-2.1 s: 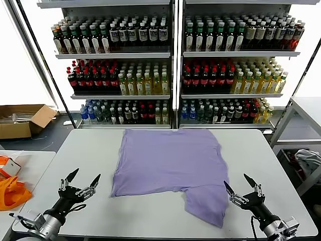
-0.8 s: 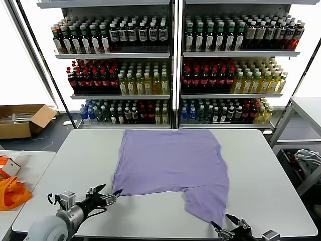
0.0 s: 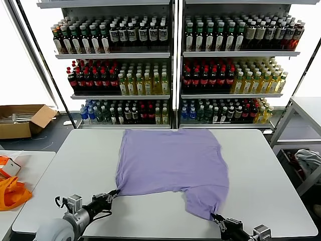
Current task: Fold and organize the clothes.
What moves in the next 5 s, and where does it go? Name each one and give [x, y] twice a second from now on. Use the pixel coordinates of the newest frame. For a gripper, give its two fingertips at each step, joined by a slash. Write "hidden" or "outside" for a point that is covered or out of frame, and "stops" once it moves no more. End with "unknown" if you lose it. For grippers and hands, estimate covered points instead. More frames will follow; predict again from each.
purple T-shirt: [174, 165] [173, 167] [171, 171] [170, 168] [170, 159] [169, 157] [169, 157] [169, 157] [169, 162] [168, 171] [165, 185]
robot's left gripper: [120, 191]/[121, 191] [115, 189]/[116, 190] [112, 191]/[113, 191] [114, 178]/[115, 178] [115, 163]/[116, 163] [108, 159]/[116, 160] [107, 171]/[123, 173] [115, 173]/[121, 173] [116, 175]/[117, 175] [110, 189]/[111, 189] [95, 210]/[97, 211]
robot's right gripper: [211, 214]/[209, 215] [209, 217]/[208, 217] [212, 215]/[210, 216] [219, 178]/[218, 178] [214, 152]/[213, 152] [217, 146]/[208, 147] [226, 169]/[210, 171] [219, 178]/[214, 179] [219, 180]/[217, 181] [224, 196]/[222, 196] [226, 210]/[221, 212]

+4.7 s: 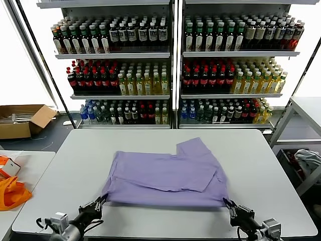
purple T-shirt: [168, 178] [163, 190] [163, 190] [163, 190] [163, 190] [163, 190] [163, 190] [162, 189] [162, 190] [162, 197] [162, 201]
robot's left gripper: [104, 199]/[105, 199] [87, 210]/[95, 211] [83, 189]/[101, 193] [101, 168]/[116, 173] [108, 158]/[122, 162] [112, 159]/[123, 161] [117, 161]/[119, 161] [116, 156]/[117, 156] [112, 156]/[113, 157] [108, 176]/[109, 176] [100, 184]/[107, 186]
robot's right gripper: [224, 205]/[223, 205] [229, 203]/[220, 207] [233, 170]/[216, 177] [215, 147]/[201, 152] [202, 142]/[188, 147] [196, 147]/[186, 150] [192, 150]/[190, 151] [190, 143]/[189, 143] [199, 144]/[198, 145] [213, 168]/[212, 168] [218, 185]/[214, 187]

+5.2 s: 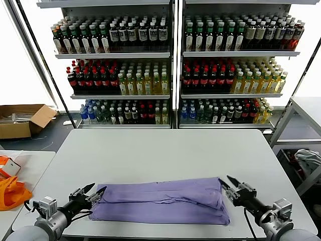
purple T-shirt: [162, 202] [162, 202] [162, 202] [159, 201] [117, 193] [88, 188] [102, 192] [107, 194] [111, 194] stops
robot's left gripper: [94, 183]/[106, 186] [87, 196]/[107, 195] [99, 202]/[108, 200] [97, 196]/[98, 195] [34, 169]/[35, 169] [51, 155]/[53, 155] [94, 171]/[96, 172] [122, 192]/[123, 192] [125, 184]/[126, 185] [128, 184]/[131, 185] [112, 171]/[126, 174]
robot's right gripper: [230, 176]/[221, 178] [260, 170]/[240, 171] [268, 168]/[249, 167] [270, 167]/[250, 165] [268, 165]/[249, 163] [269, 165]/[250, 164] [266, 165]/[247, 163] [261, 166]/[242, 165] [255, 169]/[237, 168] [253, 169]/[235, 168] [251, 170]/[233, 170]

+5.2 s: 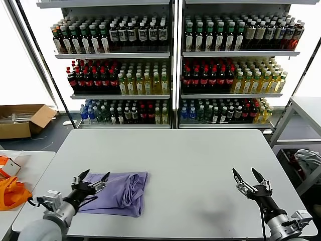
purple T-shirt: [111, 194] [111, 194] [112, 194] [106, 192] [69, 183] [45, 177] [76, 181] [102, 185] [125, 188] [144, 190] [145, 190]
robot's left gripper: [91, 170]/[110, 172] [77, 181]/[97, 181] [83, 189]/[97, 188] [90, 188]/[92, 188] [65, 179]/[66, 179] [21, 156]/[23, 156] [78, 169]/[79, 169] [138, 171]/[139, 171] [153, 167]/[160, 164] [135, 163]/[147, 158] [131, 162]/[143, 157]
robot's right gripper: [250, 170]/[231, 170] [251, 175]/[233, 174] [255, 175]/[236, 174] [256, 172]/[237, 172] [257, 170]/[238, 170] [255, 170]/[236, 169] [259, 170]/[240, 169] [248, 173]/[229, 174] [222, 179]/[204, 180] [182, 192]/[165, 194] [166, 199]/[157, 200]

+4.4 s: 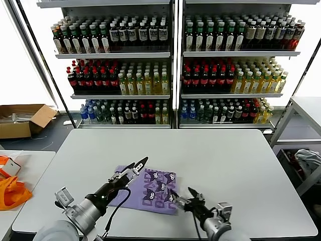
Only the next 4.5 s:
purple T-shirt: [144, 190] [145, 190] [146, 190] [157, 189] [168, 187] [172, 186] stops
robot's left gripper: [137, 163]/[148, 158] [133, 163]/[144, 158] [129, 161]/[141, 157] [128, 160]/[140, 157] [129, 164]/[141, 160] [128, 167]/[141, 164] [126, 166]/[139, 163] [112, 159]/[127, 157] [79, 156]/[100, 157] [65, 158]/[89, 159]
robot's right gripper: [189, 189]/[172, 191] [167, 198]/[156, 200] [171, 196]/[169, 197] [198, 186]/[195, 187] [215, 165]/[202, 168] [191, 173]/[173, 177] [190, 169]/[172, 173] [236, 150]/[216, 151] [269, 159]/[247, 160] [273, 167]/[251, 169]

